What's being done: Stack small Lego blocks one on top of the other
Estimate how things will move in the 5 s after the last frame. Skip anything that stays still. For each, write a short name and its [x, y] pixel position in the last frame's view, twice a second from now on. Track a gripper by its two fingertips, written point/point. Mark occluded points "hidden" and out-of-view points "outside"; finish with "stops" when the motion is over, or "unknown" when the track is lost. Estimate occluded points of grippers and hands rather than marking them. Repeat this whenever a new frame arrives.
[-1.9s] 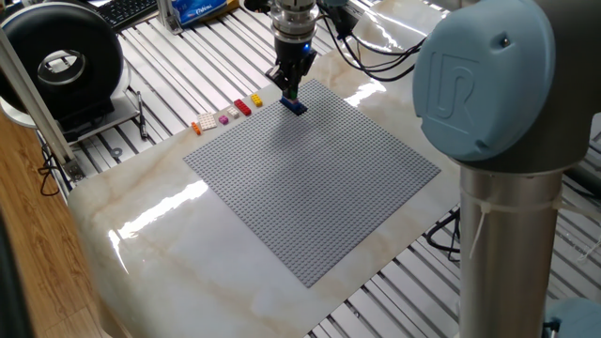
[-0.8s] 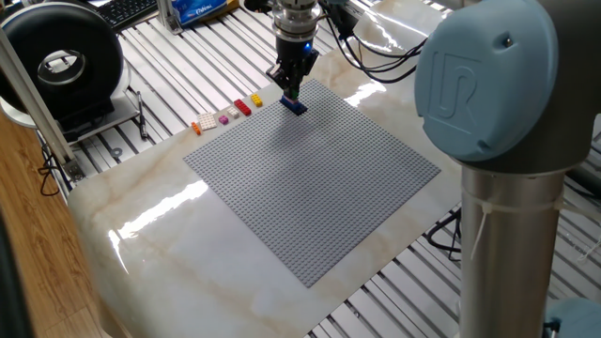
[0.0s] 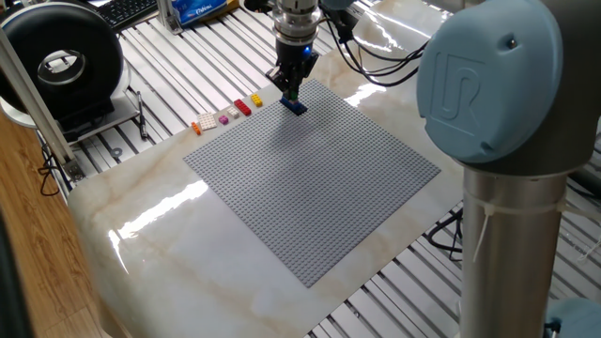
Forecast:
gripper: [290, 96]/[290, 96] [291, 97]/[291, 97] [291, 98]/[291, 98] [294, 100]/[295, 100] [294, 101]/[294, 101] [291, 97]/[293, 96] [278, 102]/[295, 92] [277, 101]/[292, 92] [277, 98]/[291, 90] [275, 93]/[287, 87] [261, 90]/[274, 84]

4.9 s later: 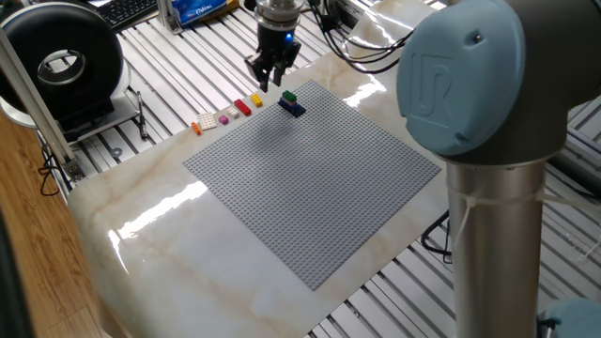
gripper: [263, 90]/[276, 84] [249, 92]/[261, 87] [245, 95]/[257, 91] [248, 97]/[257, 93] [257, 96]/[262, 94] [259, 94]/[264, 91] [259, 92]/[264, 90] [260, 89]/[265, 87] stops

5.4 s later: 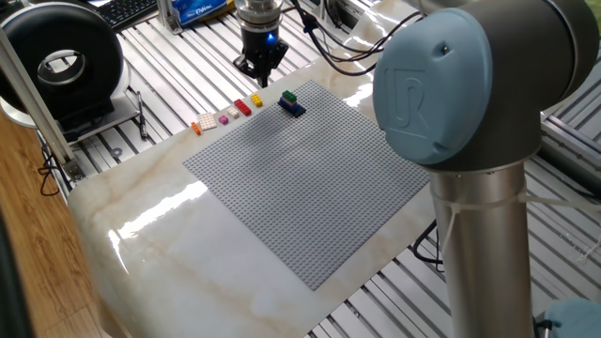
gripper: [259, 86]/[263, 84] [256, 85]/[258, 84] [251, 84]/[253, 84] [249, 84]/[253, 83] [247, 83]/[253, 81] [244, 82]/[253, 79] [246, 81]/[254, 78] [248, 79]/[258, 75] [248, 83]/[257, 80] [250, 90]/[260, 87] [248, 95]/[260, 91]

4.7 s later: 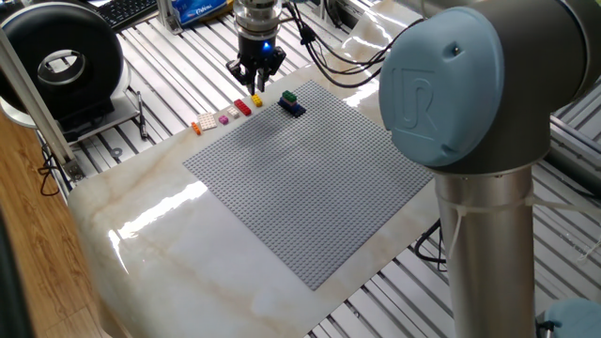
yellow Lego brick: [256, 100] [256, 100] [257, 100] [257, 100] [258, 100] [260, 98] [267, 87] [275, 81] [285, 80] [286, 84] [288, 88]
gripper: [250, 92]/[260, 88] [248, 96]/[260, 92] [248, 99]/[260, 95] [250, 101]/[261, 98] [255, 101]/[259, 100] [258, 99]/[259, 98] [264, 90]/[265, 89] [273, 83]/[274, 83] [283, 81]/[283, 81] [286, 85]/[286, 85] [287, 89]/[288, 89]

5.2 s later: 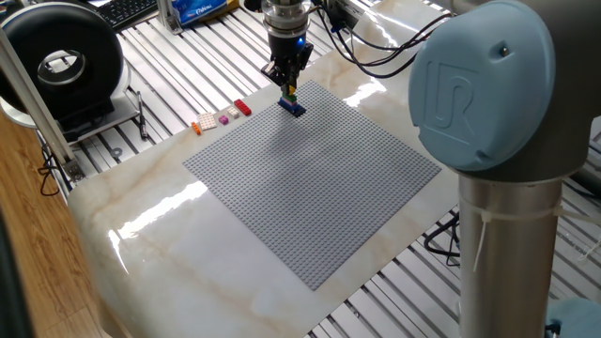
gripper: [288, 90]/[288, 89] [288, 91]/[288, 91] [288, 91]/[289, 91] [289, 93]/[289, 92] [288, 94]/[289, 94] [287, 93]/[287, 93] [281, 93]/[281, 93] [280, 95]/[292, 89] [278, 91]/[295, 82] [288, 86]/[298, 80] [305, 69]/[306, 69]

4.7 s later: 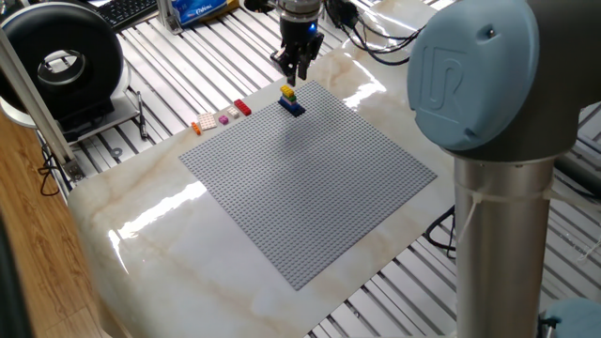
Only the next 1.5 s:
gripper: [292, 84]/[299, 79] [307, 65]/[308, 65] [316, 52]/[316, 52] [321, 51]/[321, 51]

